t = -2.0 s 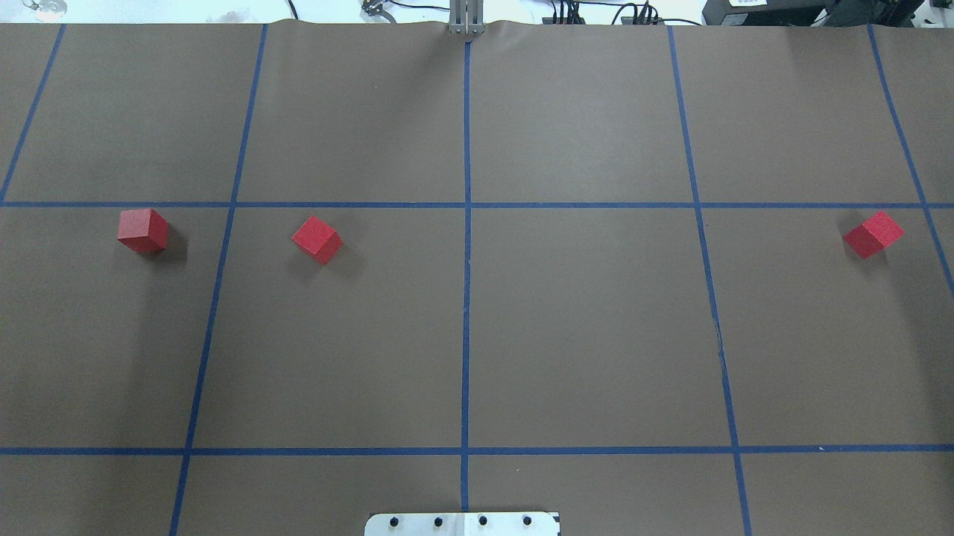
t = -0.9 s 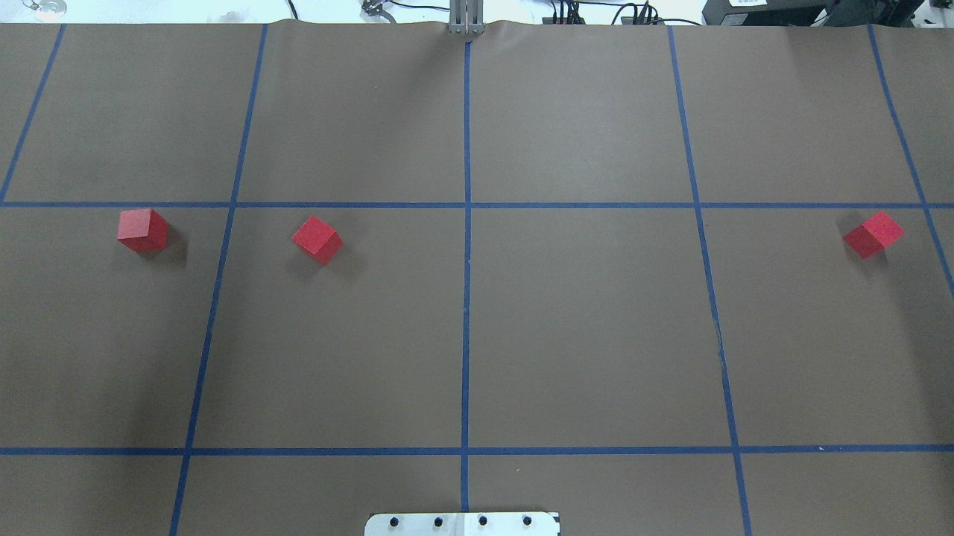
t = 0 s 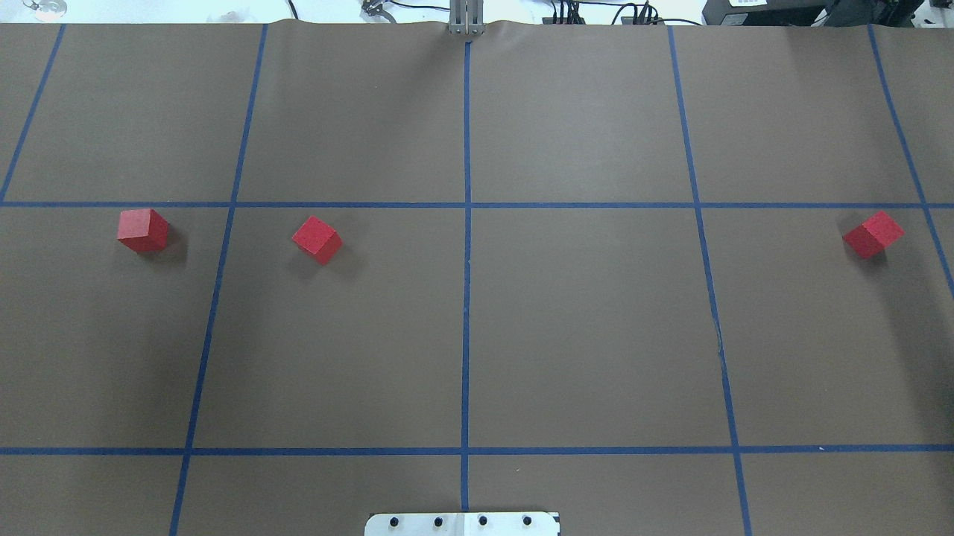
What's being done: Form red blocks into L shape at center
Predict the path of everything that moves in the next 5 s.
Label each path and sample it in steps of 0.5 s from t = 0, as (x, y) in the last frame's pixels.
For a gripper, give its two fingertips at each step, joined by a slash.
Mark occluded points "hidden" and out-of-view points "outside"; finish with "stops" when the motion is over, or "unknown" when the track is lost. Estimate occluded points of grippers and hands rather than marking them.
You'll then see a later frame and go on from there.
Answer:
red cube: (873, 235) (873, 235) (873, 235) (873, 235) (872, 235) (869, 235) (796, 240) (676, 247) (584, 263) (527, 290) (471, 316)
robot's right gripper: outside outside (896, 208)/(940, 185) (862, 217)/(903, 196) (859, 233)/(897, 213) (858, 231)/(881, 219) (819, 203)/(844, 194) (686, 211)/(718, 209) (536, 263)/(570, 264) (462, 299)/(496, 301) (455, 309)/(487, 310)

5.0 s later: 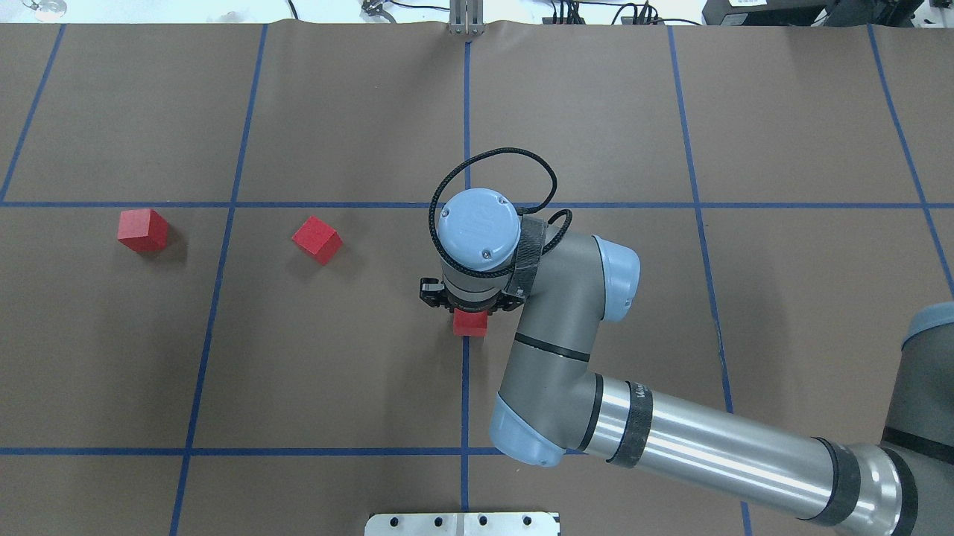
robot's left gripper: outside outside outside outside outside (104, 151)/(151, 169) (217, 199)/(263, 217) (279, 216)/(324, 234) (293, 219)/(338, 239) (294, 226)/(336, 245) (307, 233)/(336, 245)
robot's right gripper: (455, 309)/(487, 310) (454, 310)/(487, 311) (453, 312)/(486, 313) (440, 301)/(497, 303) (509, 193)/(567, 196) (689, 111)/(746, 105) (869, 131)/(922, 117) (930, 164)/outside stops

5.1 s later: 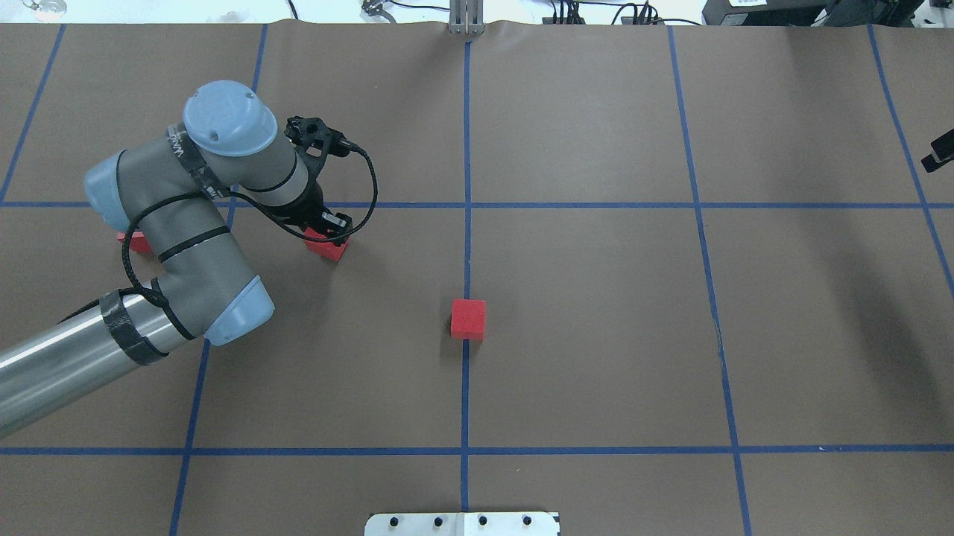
red cube: (328, 240) (399, 244) (440, 258) (465, 277) (471, 281) stops
robot's left gripper: (315, 230)/(342, 241) (381, 233)/(412, 237) (451, 265)/(483, 265) (458, 279)/(490, 278) (456, 280)/(488, 280) (455, 282)/(487, 282) stops

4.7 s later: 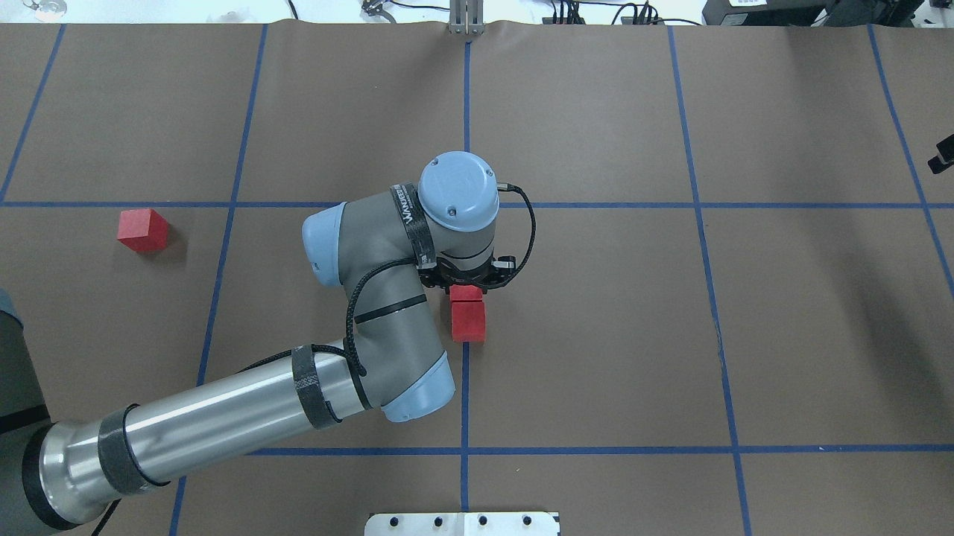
robot's left gripper: (452, 289)/(483, 289) (452, 289)/(484, 289) (443, 285)/(494, 286) (438, 266)/(496, 268) (296, 234)/(352, 250) (119, 206)/(171, 227) (97, 218)/(144, 237) (89, 210)/(143, 215) (95, 200)/(151, 202) (103, 208)/(158, 209) (109, 218)/(163, 220)
robot's right gripper: (938, 165)/outside (938, 165)/outside (938, 165)/outside (939, 166)/outside (946, 170)/outside (952, 176)/outside stops

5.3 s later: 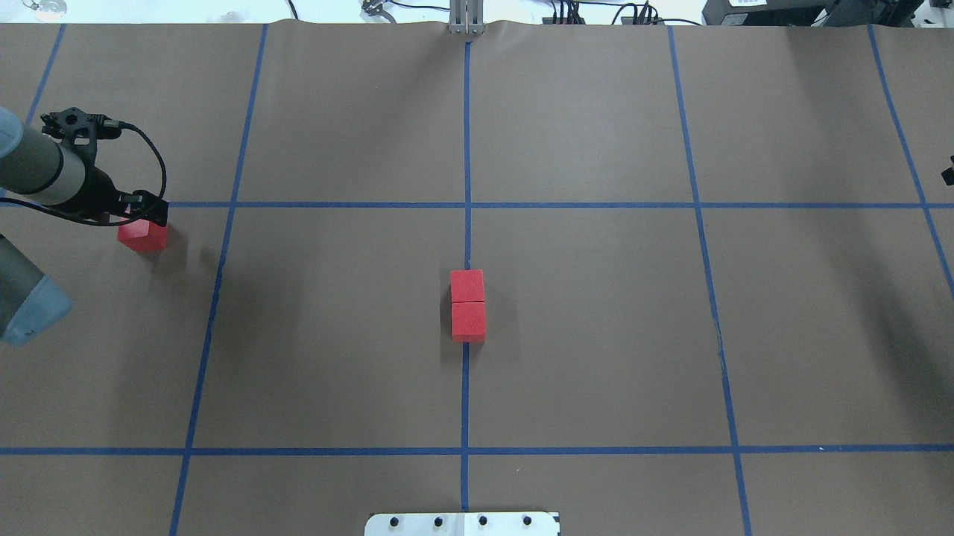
red cube: (143, 231) (144, 231) (150, 227) (187, 195) (241, 179) (284, 182) (300, 202) (309, 240) (331, 261) (364, 268) (399, 269)
robot's left gripper: (112, 221)/(164, 224) (120, 228)/(166, 231) (131, 233)/(163, 235) (171, 196)/(202, 200) (238, 164)/(268, 170) (273, 185)/(301, 198) (283, 198)/(308, 218) (289, 227)/(310, 250) (328, 265)/(338, 293) (365, 244)/(367, 277) (397, 255)/(395, 287)

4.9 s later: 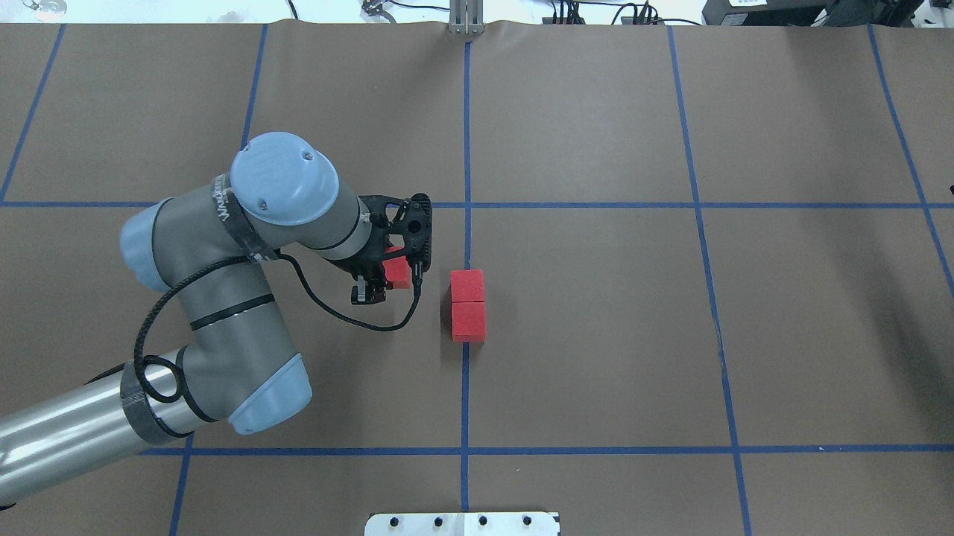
red cube: (394, 268) (411, 271) (423, 272) (430, 282) (433, 288) stops
robot's left gripper: (389, 251)/(387, 285) (409, 256)/(407, 288) (424, 260)/(423, 291) (428, 268)/(427, 300) (429, 274)/(430, 305) stops

